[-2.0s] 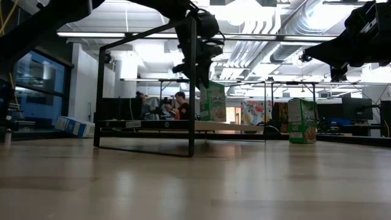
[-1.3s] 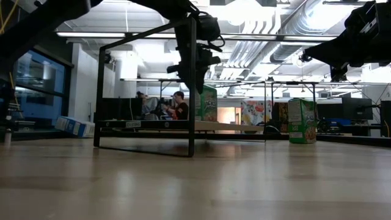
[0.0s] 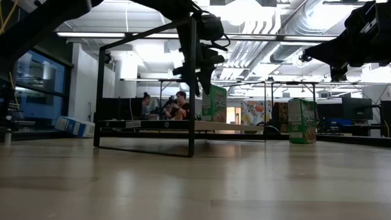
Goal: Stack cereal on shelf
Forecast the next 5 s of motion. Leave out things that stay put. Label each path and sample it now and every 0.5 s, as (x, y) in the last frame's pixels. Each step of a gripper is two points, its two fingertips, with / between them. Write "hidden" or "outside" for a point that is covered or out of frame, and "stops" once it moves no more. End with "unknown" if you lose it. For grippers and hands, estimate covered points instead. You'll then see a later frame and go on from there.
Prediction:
robot's left gripper: (198, 94)/(207, 94) (193, 89)/(201, 87) (193, 45)/(199, 40) (157, 19)/(157, 9) (136, 21)/(132, 11) (137, 16)/(132, 6) (137, 21)/(132, 11) stops
robot's right gripper: (305, 52)/(305, 52) (305, 52)/(305, 52) (305, 52)/(305, 52) (305, 52)/(305, 52) (305, 48)/(305, 48) (312, 8)/(312, 8) (283, 26)/(284, 28) (304, 64)/(324, 70) (294, 90)/(315, 94) (293, 100)/(315, 105) (291, 106)/(313, 110)

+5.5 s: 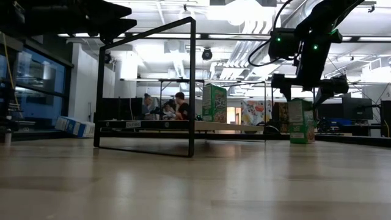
green cereal box: (302, 120) (302, 120) (304, 120) (307, 119) (288, 85) (257, 69) (244, 87) (245, 94) (245, 96) (245, 98) (247, 101)
robot's right gripper: (291, 107)/(313, 110) (293, 108)/(311, 110) (296, 110)/(309, 111) (300, 111)/(310, 111) (279, 66)/(287, 71) (234, 53)/(242, 60) (242, 76)/(251, 80) (241, 83)/(251, 86) (241, 83)/(251, 86) (242, 86)/(252, 88) (240, 91)/(251, 94)

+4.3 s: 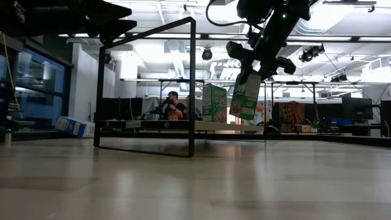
robot's right gripper: (242, 83)/(251, 86) (241, 91)/(250, 93) (239, 91)/(253, 94) (237, 87)/(256, 91) (237, 74)/(256, 78) (238, 63)/(256, 69) (241, 55)/(257, 61) (251, 36)/(265, 44) (264, 47)/(278, 51) (286, 75)/(300, 75) (279, 93)/(293, 94)

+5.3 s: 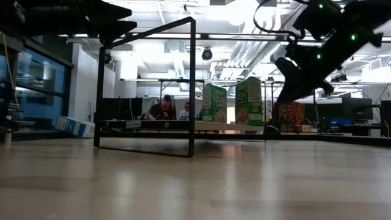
green cereal box: (249, 101) (249, 101) (249, 101) (247, 101) (245, 101) (244, 101) (243, 101) (241, 101) stops
robot's right gripper: (277, 102)/(279, 103) (271, 100)/(271, 100) (266, 110)/(266, 110) (258, 118)/(258, 118) (247, 111)/(247, 111) (254, 115)/(254, 115) (255, 114)/(255, 114) (251, 118)/(251, 118) (248, 111)/(248, 111) (250, 115)/(250, 115) (245, 114)/(245, 114)

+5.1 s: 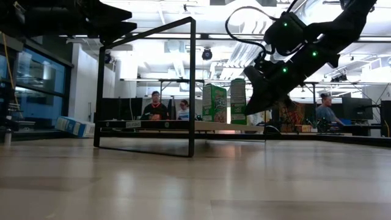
robot's right gripper: (244, 113)/(244, 113) (240, 107)/(240, 107) (235, 95)/(235, 95) (244, 112)/(244, 112) (244, 104)/(244, 104) (249, 109)/(249, 109) (243, 105)/(243, 105) (234, 94)/(234, 94) (229, 50)/(230, 51) (217, 8)/(220, 33) (290, 2)/(308, 30)

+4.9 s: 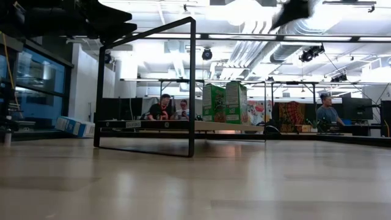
blue Rice Krispies box: hidden hidden hidden hidden hidden hidden hidden hidden (316, 32) (273, 61) (231, 90)
robot's right gripper: (262, 1)/(274, 30) outside outside outside outside outside outside outside outside (217, 46)/(220, 47) (228, 74)/(232, 75)

